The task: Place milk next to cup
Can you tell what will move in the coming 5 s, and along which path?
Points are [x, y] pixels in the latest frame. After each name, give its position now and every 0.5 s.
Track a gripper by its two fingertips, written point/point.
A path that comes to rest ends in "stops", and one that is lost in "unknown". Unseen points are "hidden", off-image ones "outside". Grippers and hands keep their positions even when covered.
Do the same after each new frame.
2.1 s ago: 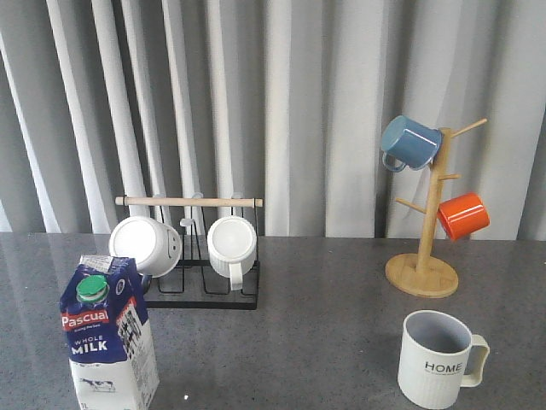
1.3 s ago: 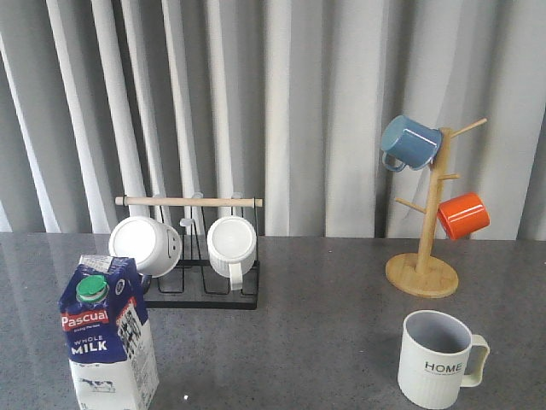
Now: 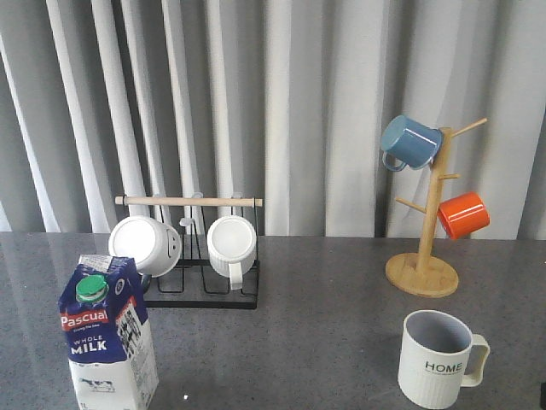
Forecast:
white HOME mug: [439, 360] [439, 360] [439, 360] [439, 360] [439, 360] [439, 360] [440, 359] [411, 346] [349, 336] [313, 360] [305, 366]
robot's right gripper: outside [536, 335]/outside [531, 346]/outside [526, 386]/outside [500, 378]/[544, 372] [486, 365]/[527, 358] [476, 359]/[514, 355] [462, 349]/[465, 348] [368, 328]/[370, 328] [345, 359]/[347, 359] [337, 364]/[353, 362]

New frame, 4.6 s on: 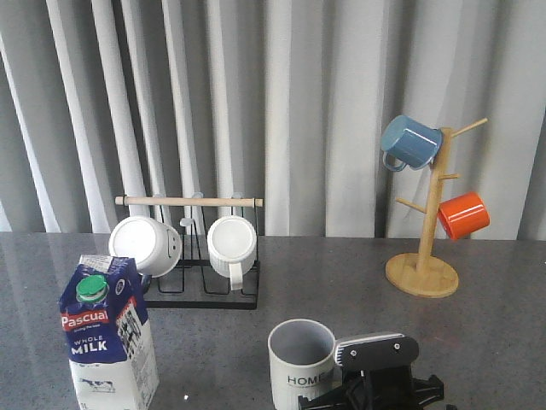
robot's left gripper: outside outside outside outside outside outside outside [0, 236]/[64, 235] [64, 278]/[120, 277] [84, 306]/[130, 304] [96, 301]/[123, 300]
robot's right gripper: [343, 362]/[347, 361] [335, 365]/[354, 363] [343, 362]/[364, 357] [447, 299]/[471, 293] outside outside stops

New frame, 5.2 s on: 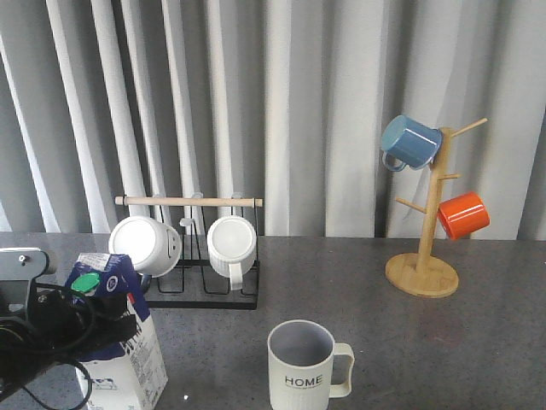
blue and white milk carton: [115, 333] [127, 277] [205, 316] [226, 332] [230, 336] stops
robot's left gripper: [96, 301]/[123, 300] [97, 245]/[127, 241] [183, 281]/[213, 280] [207, 299]/[236, 297] [213, 304]/[243, 304] [214, 304]/[243, 304] [208, 315]/[264, 315] [178, 208]/[226, 207] [153, 146]/[153, 146] [336, 252]/[336, 252] outside

